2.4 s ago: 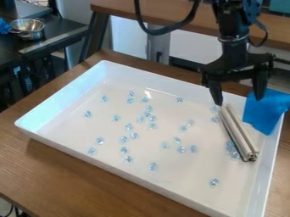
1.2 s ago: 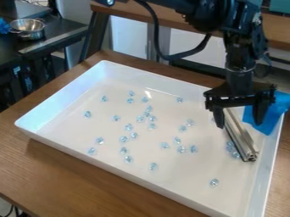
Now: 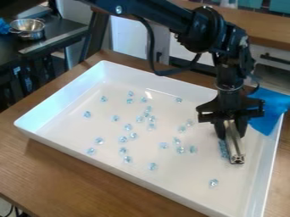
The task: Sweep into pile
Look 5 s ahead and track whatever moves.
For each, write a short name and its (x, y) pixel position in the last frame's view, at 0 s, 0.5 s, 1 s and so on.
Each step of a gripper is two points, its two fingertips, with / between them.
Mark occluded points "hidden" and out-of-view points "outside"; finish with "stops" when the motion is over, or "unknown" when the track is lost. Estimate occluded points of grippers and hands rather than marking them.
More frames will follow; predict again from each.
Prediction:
silver aluminum bar: (232, 135) (212, 135) (164, 129) (112, 124) (87, 121) (85, 119) (153, 121) (212, 136) (227, 150) (227, 165) (209, 167)
light blue beads: (151, 132) (148, 132) (138, 133) (115, 133) (99, 131) (88, 129) stops
black robot gripper: (222, 139)/(241, 137) (204, 139)/(222, 136) (156, 134)/(174, 130) (104, 128)/(122, 125) (78, 126)/(96, 122) (76, 126)/(94, 120) (145, 129)/(164, 121) (203, 143)/(223, 136) (217, 154)/(238, 151) (217, 169)/(239, 168) (199, 167)/(220, 168)

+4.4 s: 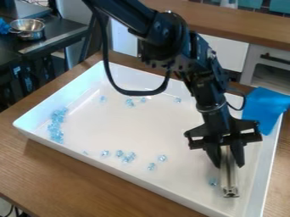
silver aluminum bar: (228, 163) (215, 169) (182, 158) (149, 147) (117, 136) (91, 125) (76, 121) (91, 120) (143, 117) (191, 115) (203, 118)
light blue beads: (88, 129) (88, 129) (86, 128) (84, 127) (80, 126) (75, 123) (71, 120) stops
black robot gripper: (218, 168)/(241, 167) (205, 169)/(227, 170) (172, 157)/(192, 160) (139, 145)/(157, 149) (108, 133)/(124, 138) (83, 122)/(98, 128) (67, 118)/(82, 125) (83, 118)/(99, 122) (135, 116)/(152, 120) (182, 116)/(200, 119) (195, 122)/(213, 124)

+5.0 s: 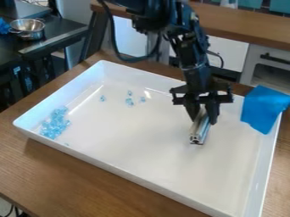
silver aluminum bar: (203, 118) (200, 122) (194, 119) (172, 110) (140, 106) (129, 98) (131, 90) (103, 103) (72, 112) (105, 105) (170, 95)
light blue beads: (72, 120) (72, 120) (72, 120) (69, 119) (68, 119) (67, 118) (67, 117) (61, 120) (54, 124) stops
black robot gripper: (195, 122)/(213, 124) (191, 126)/(210, 129) (185, 122)/(203, 124) (163, 113)/(180, 114) (132, 109)/(149, 109) (123, 104)/(138, 100) (129, 99)/(140, 89) (103, 113)/(113, 101) (73, 124)/(85, 110) (103, 115)/(118, 103) (165, 102)/(181, 93)

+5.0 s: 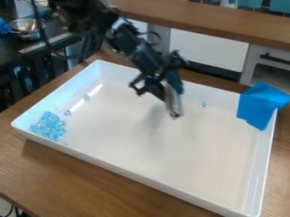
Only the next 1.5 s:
silver aluminum bar: (170, 95) (203, 108) (211, 115) (212, 118)
black robot gripper: (165, 102)/(181, 93) (196, 114)/(213, 107) (203, 122)/(221, 116) (204, 125)/(222, 119)

